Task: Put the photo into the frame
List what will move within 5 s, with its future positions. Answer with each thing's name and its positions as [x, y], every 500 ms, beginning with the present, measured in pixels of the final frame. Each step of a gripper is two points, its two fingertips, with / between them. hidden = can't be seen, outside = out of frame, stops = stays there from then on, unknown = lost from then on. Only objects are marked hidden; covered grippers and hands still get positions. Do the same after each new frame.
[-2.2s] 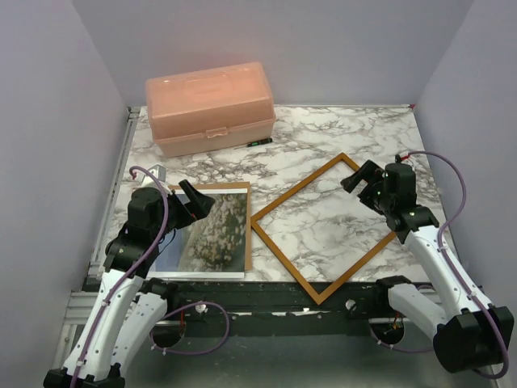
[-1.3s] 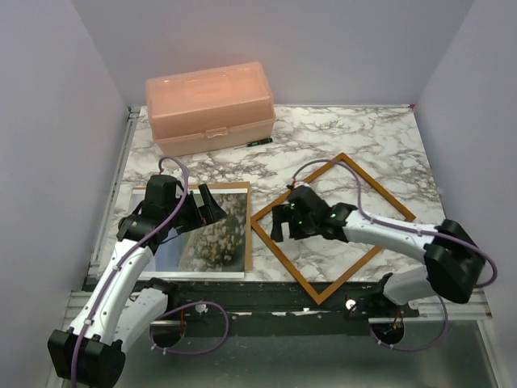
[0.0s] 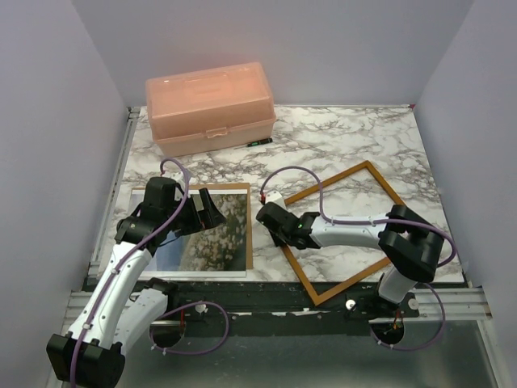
wooden picture frame: [345, 226] [326, 211] [326, 213] [326, 213] [326, 213] [326, 206] [331, 207] stops
robot's left gripper: [201, 225]/[225, 219] [202, 235]/[226, 227] [219, 223]/[243, 217] [242, 212]/[268, 213] [246, 221]/[262, 224] [253, 227]/[259, 228] [265, 240]/[270, 239] [267, 245]/[288, 243] [257, 238]/[281, 233] [226, 224]/[247, 217] [218, 214]/[240, 211]
robot's right gripper: [276, 235]/[280, 232] [265, 243]/[276, 233] [289, 229]/[314, 227] [307, 228]/[332, 234] [308, 225]/[332, 233] [309, 225]/[334, 233] [310, 226]/[334, 234] [308, 230]/[333, 237] [298, 230]/[323, 236] [262, 226]/[287, 227] [271, 227]/[282, 225]

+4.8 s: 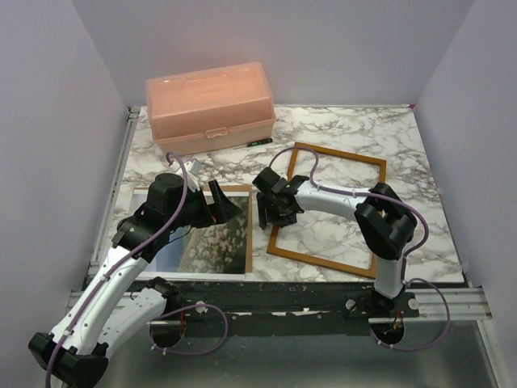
wooden picture frame: [331, 205] [333, 205] [335, 204] [333, 204] [331, 204] [329, 203] [326, 201] [318, 196] [309, 194] [305, 192] [303, 190]
robot's left gripper: [219, 214]/[240, 210] [218, 217]/[240, 214] [219, 220]/[240, 216] [219, 223]/[240, 220] [219, 225]/[240, 221] [219, 228]/[240, 224] [222, 231]/[243, 227] [234, 231]/[251, 225] [243, 228]/[257, 220] [257, 232]/[268, 224] [265, 232]/[271, 229]
robot's right gripper: [265, 226]/[282, 225] [279, 236]/[292, 233] [277, 239]/[300, 235] [280, 224]/[294, 223] [282, 232]/[291, 231] [271, 227]/[290, 226] [278, 222]/[282, 222] [271, 211]/[276, 211] [264, 204]/[268, 205] [259, 201]/[264, 202] [258, 199]/[262, 200]

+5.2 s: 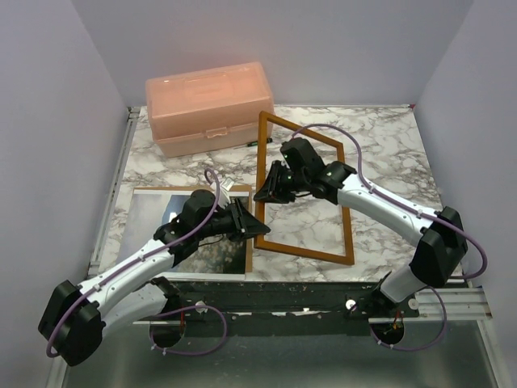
wooden picture frame: [302, 189] [289, 187] [273, 189] [260, 190] [257, 184] [257, 178] [271, 176] [285, 175] [295, 182] [303, 189] [304, 195]
robot's left gripper: [266, 230]/[268, 228] [255, 225]/[258, 224] [236, 220]/[241, 219] [219, 215]/[225, 214] [212, 209]/[219, 209] [236, 208]/[243, 208] [257, 209]/[264, 210] [268, 217]/[294, 224] [290, 225]/[320, 237] [275, 226]/[301, 233] [239, 248]/[259, 248]
robot's right gripper: [257, 197]/[262, 199] [251, 178]/[276, 184] [261, 179]/[288, 184] [265, 178]/[292, 184] [271, 175]/[298, 182] [285, 167]/[311, 176] [296, 163]/[322, 173] [298, 153]/[321, 164] [297, 153]/[321, 165] [315, 165]/[333, 170] [329, 179]/[339, 181]

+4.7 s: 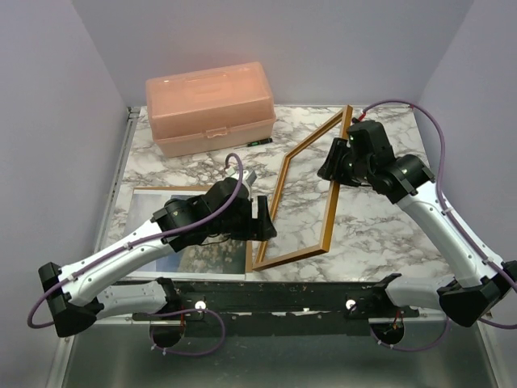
wooden picture frame: [305, 192] [304, 198] [303, 201] [305, 209] [308, 215] [315, 213] [323, 215] [325, 216] stops
robot's left gripper: [252, 232]/[276, 234] [245, 249]/[260, 249] [247, 253]/[259, 253] [252, 252]/[257, 252] [253, 252]/[258, 252] [258, 251]/[262, 251] [266, 251]/[284, 250] [259, 246]/[283, 242] [237, 231]/[258, 226] [225, 224]/[248, 223] [224, 231]/[247, 229]
robot's right gripper: [320, 172]/[334, 175] [334, 180]/[345, 182] [340, 186]/[352, 187] [336, 188]/[354, 189] [330, 191]/[361, 193] [324, 190]/[354, 193] [315, 200]/[344, 204] [299, 215]/[326, 219] [269, 238]/[290, 237] [271, 236]/[279, 236] [279, 236]/[286, 235]

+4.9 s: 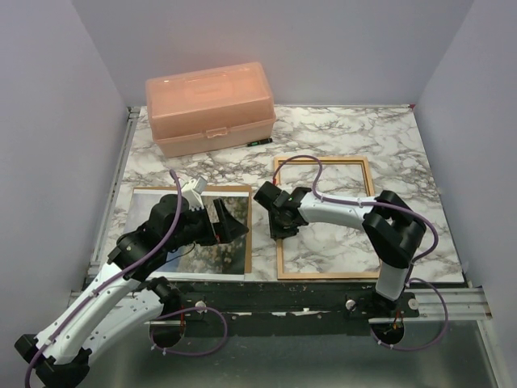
wooden picture frame: [327, 215] [330, 214] [334, 211] [338, 208] stops
robot's left gripper: [224, 230]/[247, 228] [224, 233]/[247, 231] [225, 246]/[247, 241] [216, 255]/[241, 248] [200, 256]/[227, 246] [198, 218]/[224, 212] [206, 208]/[227, 209] [209, 214]/[229, 215] [210, 217]/[229, 218] [210, 224]/[231, 222] [210, 224]/[231, 223]
robot's right gripper: [277, 236]/[284, 235] [281, 236]/[288, 235] [288, 229]/[296, 229] [279, 226]/[304, 225] [259, 223]/[282, 224] [232, 229]/[252, 233] [213, 235]/[232, 240] [196, 232]/[214, 240] [198, 231]/[212, 242] [202, 229]/[219, 238] [199, 229]/[213, 238]

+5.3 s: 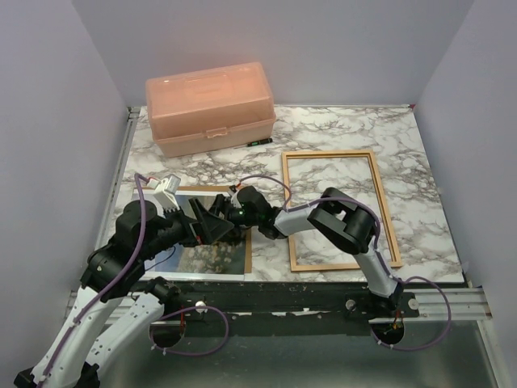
landscape photo with backing board: [187, 232] [187, 232] [187, 232] [187, 232] [186, 233] [185, 236] [185, 242] [189, 243] [193, 244] stops
robot's left gripper: [211, 225]/[232, 223] [211, 233]/[235, 226] [200, 258]/[216, 246] [195, 255]/[209, 242] [197, 252]/[211, 240] [197, 253]/[211, 240] [200, 253]/[214, 241] [215, 251]/[229, 240] [233, 252]/[249, 243] [220, 252]/[237, 242] [208, 262]/[226, 253]
robot's right gripper: [195, 228]/[207, 238] [210, 212]/[224, 221] [204, 169]/[221, 176] [207, 180]/[223, 186] [207, 184]/[223, 187] [207, 189]/[219, 191] [213, 196]/[226, 199] [232, 197]/[246, 202] [242, 202]/[257, 207] [249, 205]/[264, 210] [238, 204]/[253, 210]

